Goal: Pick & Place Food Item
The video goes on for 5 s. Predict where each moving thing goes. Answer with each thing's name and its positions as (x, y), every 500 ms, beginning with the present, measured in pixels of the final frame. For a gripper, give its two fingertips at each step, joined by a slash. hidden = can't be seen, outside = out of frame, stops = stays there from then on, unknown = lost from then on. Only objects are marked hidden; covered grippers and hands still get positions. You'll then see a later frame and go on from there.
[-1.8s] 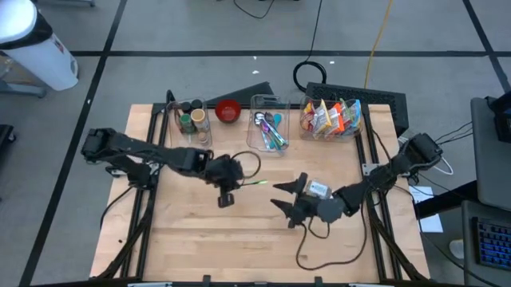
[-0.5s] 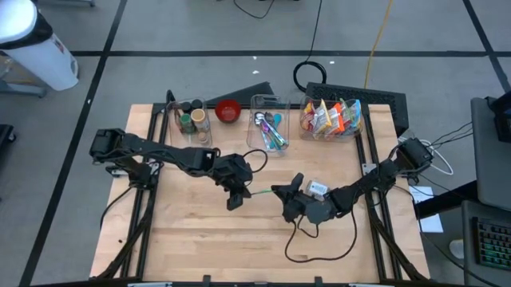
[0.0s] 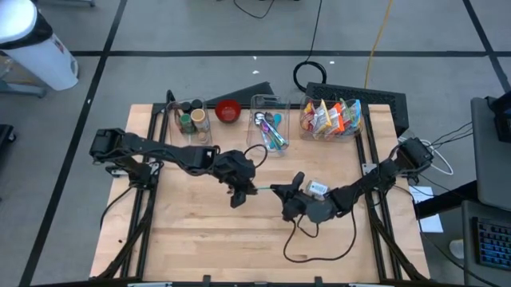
iridescent metal spoon: (259, 189) (259, 186) (266, 169) (278, 158) (282, 156) (280, 162) (278, 167) (278, 168) (277, 164) (272, 143) (268, 124)
robot's left gripper: (254, 192)/(254, 194) (266, 185)/(264, 193) (268, 178)/(263, 190) (245, 176)/(243, 189) (258, 171)/(258, 182) (269, 167)/(269, 178) (281, 163)/(281, 174) (287, 168)/(286, 174) (287, 170)/(287, 170) (284, 157)/(284, 157) (270, 118)/(270, 119)
robot's right gripper: (271, 186)/(271, 186) (271, 185)/(271, 185) (276, 172)/(276, 172) (283, 164)/(283, 164) (295, 165)/(295, 165) (290, 171)/(290, 171) (290, 174)/(290, 174) (289, 175)/(289, 175) (289, 176)/(289, 175) (287, 178)/(290, 168) (287, 175)/(292, 162)

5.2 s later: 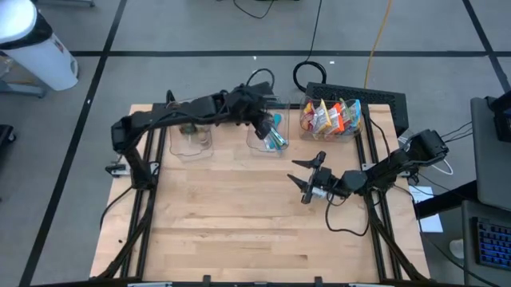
iridescent metal spoon: (267, 118) (267, 123) (268, 128) stops
robot's left gripper: (267, 115)/(267, 116) (267, 125)/(267, 125) (264, 129)/(264, 129) (263, 127)/(264, 128) (266, 125)/(267, 126) (277, 124)/(277, 125) (271, 158)/(271, 160) (231, 173)/(231, 175) (211, 170)/(211, 172) (213, 174)/(213, 176) (216, 186)/(215, 188)
robot's right gripper: (287, 174)/(291, 162) (287, 175)/(291, 163) (287, 175)/(291, 163) (287, 175)/(291, 163) (286, 175)/(291, 163) (286, 176)/(290, 164) (285, 178)/(289, 166) (285, 180)/(289, 168) (285, 180)/(289, 169) (285, 183)/(289, 171) (299, 192)/(301, 178)

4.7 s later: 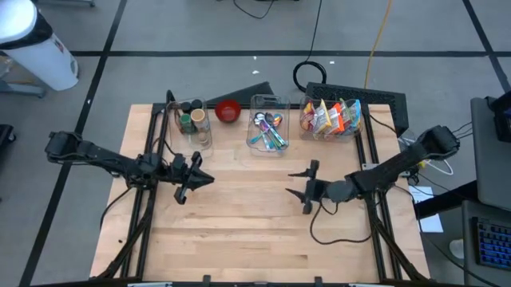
white-lidded spice jar: (320, 190) (320, 190) (320, 190) (320, 190) (320, 190) (308, 192) (288, 187) (280, 190) (280, 190) (279, 189) (278, 185)
robot's left gripper: (215, 179)/(214, 181) (217, 185)/(217, 187) (219, 184)/(219, 185) (219, 184)/(219, 185) (219, 184)/(219, 185) (219, 181)/(218, 183) (239, 178)/(238, 187) (268, 178)/(267, 196) (278, 184)/(277, 202) (276, 181)/(277, 194) (277, 181)/(277, 192)
robot's right gripper: (285, 187)/(287, 175) (310, 199)/(311, 185) (317, 191)/(321, 177) (323, 198)/(327, 186) (325, 199)/(328, 189) (314, 201)/(315, 192) (289, 195)/(288, 185) (281, 196)/(280, 186) stops

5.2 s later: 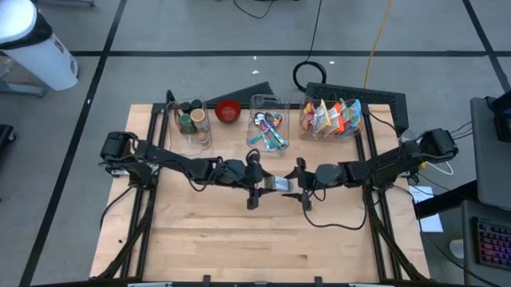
white-lidded spice jar: (278, 183) (270, 177) (277, 178) (282, 180) (282, 180) (283, 179) (279, 179) (271, 184) (271, 184) (273, 184) (275, 182)
robot's left gripper: (275, 177)/(276, 189) (260, 170)/(261, 182) (273, 170)/(272, 182) (276, 174)/(275, 186) (275, 174)/(275, 187) (274, 174)/(274, 187) (271, 176)/(271, 188) (271, 180)/(270, 191) (274, 181)/(273, 192) stops
robot's right gripper: (281, 196)/(280, 183) (287, 188)/(287, 175) (279, 191)/(279, 178) (277, 189)/(277, 177) (278, 189)/(278, 183) (281, 187)/(281, 176) (281, 186)/(281, 177) (282, 185)/(282, 176) (282, 185)/(282, 177) (282, 186)/(282, 176) (284, 190)/(282, 173)

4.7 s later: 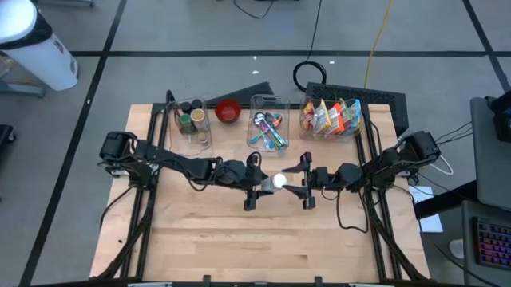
robot's left gripper: (273, 179)/(273, 191) (277, 179)/(276, 191) (280, 177)/(280, 189) (281, 177)/(281, 189) (281, 177)/(281, 189) (282, 174)/(280, 194) (280, 171)/(278, 192) (282, 163)/(281, 183) (279, 170)/(277, 190) (280, 170)/(278, 188) (280, 172)/(278, 184)

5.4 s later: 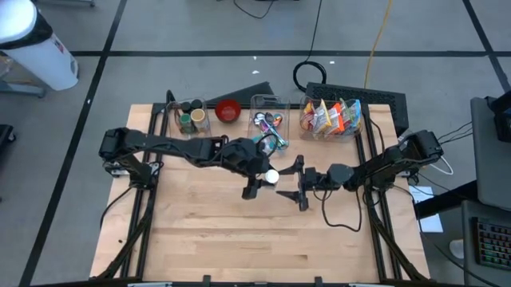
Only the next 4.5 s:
white-lidded spice jar: (271, 179) (245, 158) (210, 145) (181, 135) (182, 135) (185, 136) (188, 137) stops
robot's left gripper: (276, 172)/(274, 184) (252, 151)/(253, 163) (209, 139)/(213, 149) (178, 125)/(187, 131) (180, 127)/(190, 129) (183, 129)/(193, 131) (184, 130)/(194, 131) (181, 129)/(196, 132) (184, 124)/(199, 131) (194, 134)/(200, 147)
robot's right gripper: (276, 192)/(275, 175) (277, 192)/(276, 175) (277, 191)/(276, 174) (277, 191)/(276, 174) (277, 191)/(276, 174) (277, 189)/(276, 173) (277, 190)/(276, 173) (277, 190)/(276, 174) (276, 189)/(276, 173) (297, 180)/(297, 166)

